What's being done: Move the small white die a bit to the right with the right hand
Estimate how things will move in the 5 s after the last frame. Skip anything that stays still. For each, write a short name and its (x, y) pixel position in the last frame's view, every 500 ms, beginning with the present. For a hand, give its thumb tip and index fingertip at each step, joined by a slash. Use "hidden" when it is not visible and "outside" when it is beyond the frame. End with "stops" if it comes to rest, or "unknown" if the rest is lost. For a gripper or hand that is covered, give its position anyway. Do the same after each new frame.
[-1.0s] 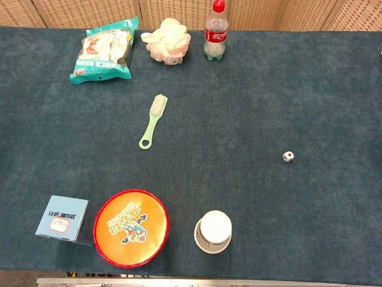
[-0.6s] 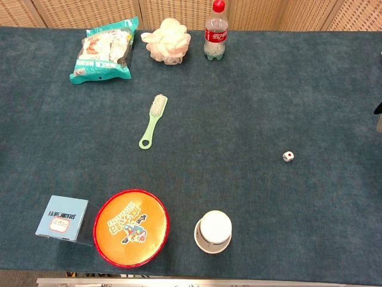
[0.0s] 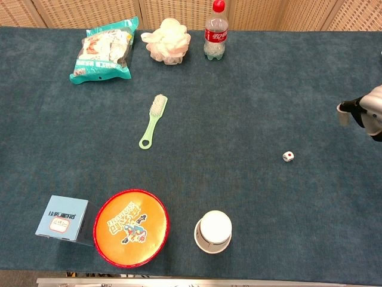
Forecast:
small white die: (288, 157) (288, 157) (288, 157) (288, 157) (288, 157) (288, 157) (288, 157) (290, 156) (294, 154) (298, 153) (299, 152)
right robot hand: (371, 133)/(345, 124) (334, 129)/(316, 126) (309, 145)/(294, 143) (302, 150)/(287, 148) (296, 157)/(279, 155) (298, 159)/(280, 157) (301, 158)/(285, 156) (303, 159)/(287, 158) (308, 157)/(292, 156) (315, 154)/(298, 152) (319, 153)/(300, 150)

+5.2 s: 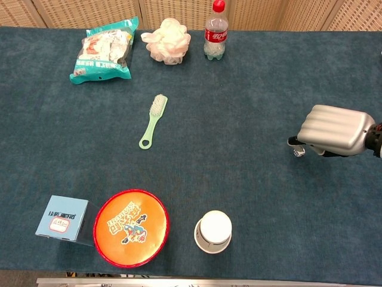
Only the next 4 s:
small white die: (299, 152) (299, 152) (301, 152) (303, 151) (309, 150) stops
right robot hand: (319, 153)/(300, 149) (310, 154)/(294, 152) (311, 155)/(295, 152) (315, 153)/(300, 151) (325, 151)/(308, 148) (334, 146)/(316, 143) (347, 138)/(328, 133) outside outside

